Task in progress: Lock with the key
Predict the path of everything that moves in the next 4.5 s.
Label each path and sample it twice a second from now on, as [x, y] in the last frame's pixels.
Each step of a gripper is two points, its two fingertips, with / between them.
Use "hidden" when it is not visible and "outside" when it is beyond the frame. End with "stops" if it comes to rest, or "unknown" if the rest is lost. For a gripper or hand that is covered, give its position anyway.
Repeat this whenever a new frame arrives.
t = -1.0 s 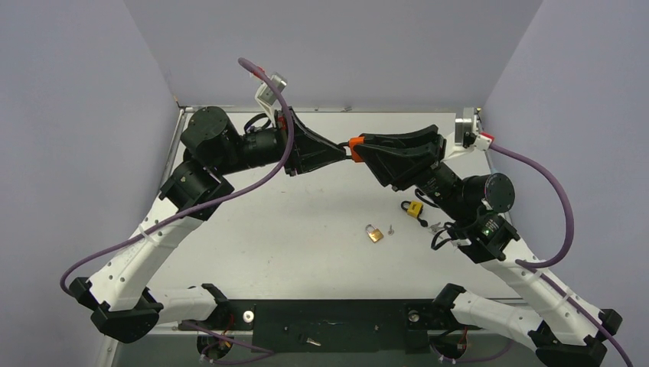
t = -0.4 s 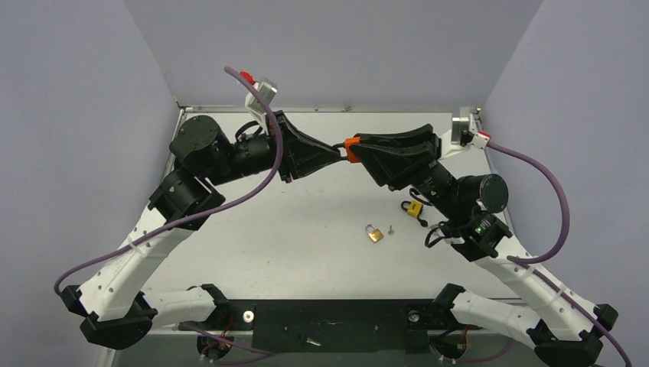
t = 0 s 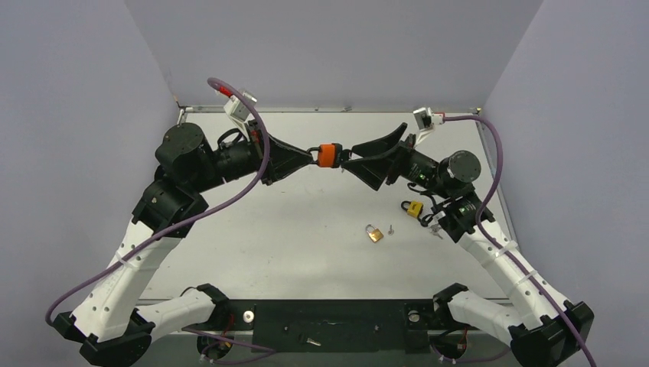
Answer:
orange padlock: [326, 155] [324, 166] [323, 176] [319, 171] [311, 152] [327, 178] [332, 185] [327, 186] stops
bunch of black-headed keys: [347, 158] [347, 172] [348, 185] [347, 184] [355, 180] [354, 182] [351, 186] [346, 191] stops
left gripper: [312, 155]/[311, 160] [310, 164]/[309, 169] [307, 173]/[306, 178] [304, 168]/[303, 173] [298, 149]/[297, 154] [321, 174]/[319, 178] [327, 181]/[325, 185] [314, 179]/[306, 184] [302, 144]/[303, 170] [293, 126]/[298, 164]
right gripper: [352, 149]/[342, 165] [346, 163]/[342, 177] [340, 177]/[343, 189] [341, 176]/[341, 187] [352, 171]/[354, 179] [350, 175]/[353, 182] [349, 181]/[353, 185] [334, 180]/[358, 183] [355, 161]/[377, 175] [371, 152]/[390, 173]

